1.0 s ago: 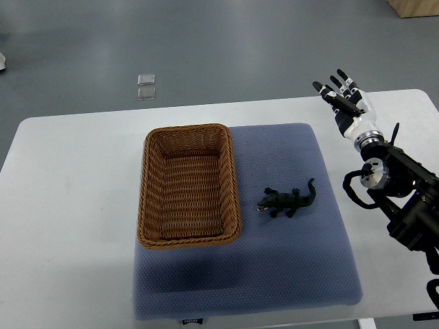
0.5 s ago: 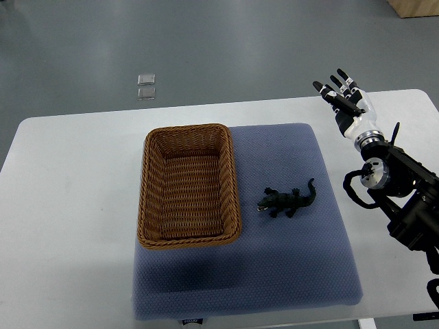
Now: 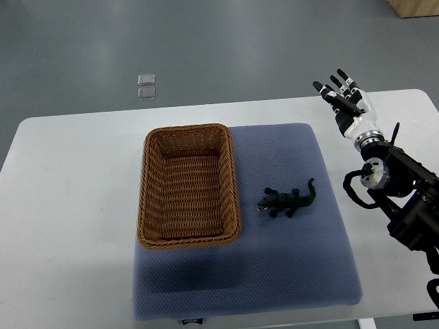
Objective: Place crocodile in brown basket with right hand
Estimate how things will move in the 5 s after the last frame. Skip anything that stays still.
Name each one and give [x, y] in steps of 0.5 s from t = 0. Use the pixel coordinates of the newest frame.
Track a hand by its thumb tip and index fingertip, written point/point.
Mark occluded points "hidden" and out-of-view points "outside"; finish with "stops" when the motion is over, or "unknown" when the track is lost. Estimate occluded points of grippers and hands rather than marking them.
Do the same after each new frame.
dark green toy crocodile: [287, 200] [287, 200] [287, 200] [287, 200] [287, 200] [287, 200] [287, 200] [287, 200] [287, 200] [286, 199] [287, 191]
right robot hand: [315, 84]/[339, 71] [316, 82]/[340, 69] [305, 86]/[327, 55] [296, 128]/[283, 76] [306, 193]/[257, 158] [308, 206]/[264, 173] [310, 215]/[270, 183] [309, 215]/[275, 187] [313, 207]/[283, 188] [311, 205]/[286, 189] [313, 198]/[289, 182]

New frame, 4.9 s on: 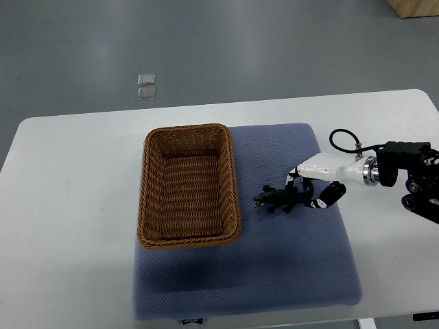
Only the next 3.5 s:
dark green toy crocodile: [285, 197] [295, 169] [245, 153] [203, 142] [194, 159] [185, 175] [190, 189] [195, 194]
right robot hand: [311, 204]/[287, 188] [321, 178]/[299, 161] [273, 161]/[250, 144] [233, 150]/[209, 133] [224, 165]/[199, 149] [214, 180]/[189, 164] [214, 182]/[181, 156] [216, 148]/[189, 105]

